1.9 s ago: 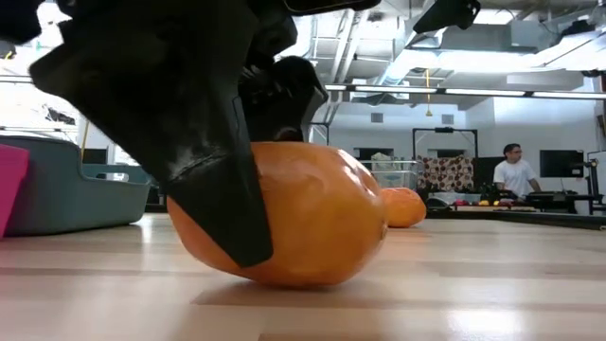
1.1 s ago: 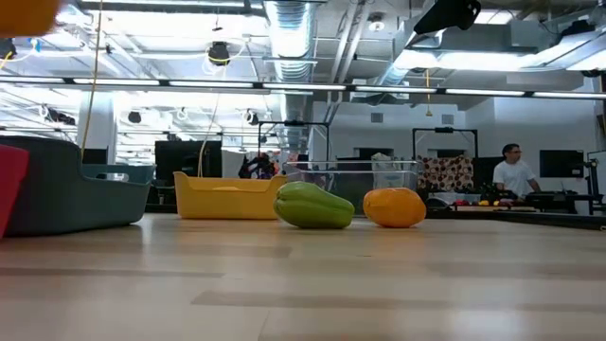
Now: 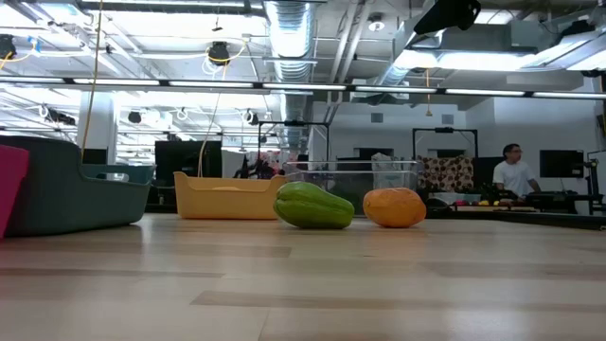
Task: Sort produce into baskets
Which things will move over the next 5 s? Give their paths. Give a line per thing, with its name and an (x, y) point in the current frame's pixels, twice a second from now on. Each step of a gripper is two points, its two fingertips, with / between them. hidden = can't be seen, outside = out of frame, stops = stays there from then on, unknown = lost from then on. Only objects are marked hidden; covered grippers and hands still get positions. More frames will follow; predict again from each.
green chayote: (312, 206) (312, 206) (312, 206) (312, 206) (312, 205) (312, 204) (281, 178) (203, 115) (146, 92) (119, 131) (93, 170)
robot's right gripper: outside/(418, 33) outside/(418, 33) outside/(410, 34) (349, 90)/(345, 96) (315, 171)/(321, 164) (316, 210)/(321, 203) (313, 205)/(317, 201) (213, 90)/(229, 104) (131, 83)/(156, 106) (94, 90)/(124, 113) (91, 92)/(131, 123)

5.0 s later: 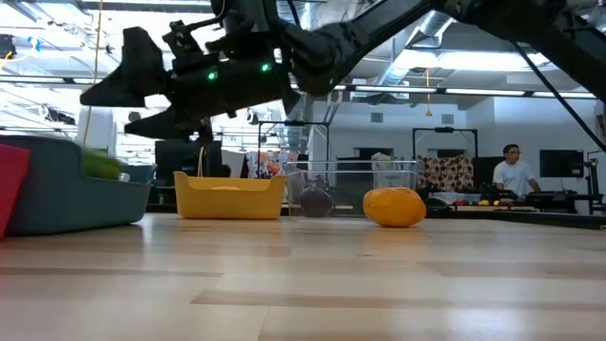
green chayote: (93, 170) (94, 182) stops
orange mandarin: (394, 207) (394, 207) (394, 207) (394, 207) (394, 207) (394, 207) (394, 207) (397, 200) (401, 179) hidden hidden
robot's left gripper: outside (29, 13)/outside (303, 44)/(319, 1) (377, 103)/(413, 97) (383, 177)/(420, 182) (377, 190)/(413, 196) (379, 209)/(409, 214) (382, 212)/(405, 216) (374, 167)/(395, 163) (190, 40)/(190, 2) outside
robot's right gripper: (91, 92)/(131, 123) (230, 9)/(241, 36) outside/(382, 13) outside/(467, 34) (514, 6)/(486, 44) (514, 6)/(486, 44) (514, 6)/(486, 44) (515, 8)/(487, 45) (518, 12)/(489, 49) (502, 29)/(474, 66) (509, 48)/(479, 85)

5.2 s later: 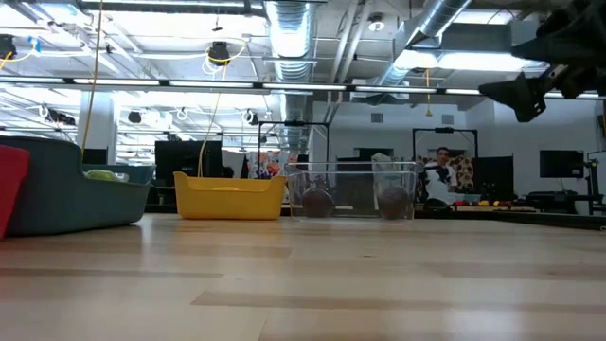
robot's left gripper: outside outside outside outside outside (235, 48)/(232, 38) (197, 77)/(192, 68) (178, 75)/(172, 67) (171, 71)/(165, 65) (162, 75)/(156, 69) (162, 85)/(156, 80)
robot's right gripper: (510, 54)/(479, 91) (510, 76)/(478, 106) (506, 81)/(476, 107) (499, 84)/(474, 109) (499, 85)/(474, 109) (500, 83)/(475, 111) (487, 92)/(473, 111) (478, 103)/(478, 104) stops

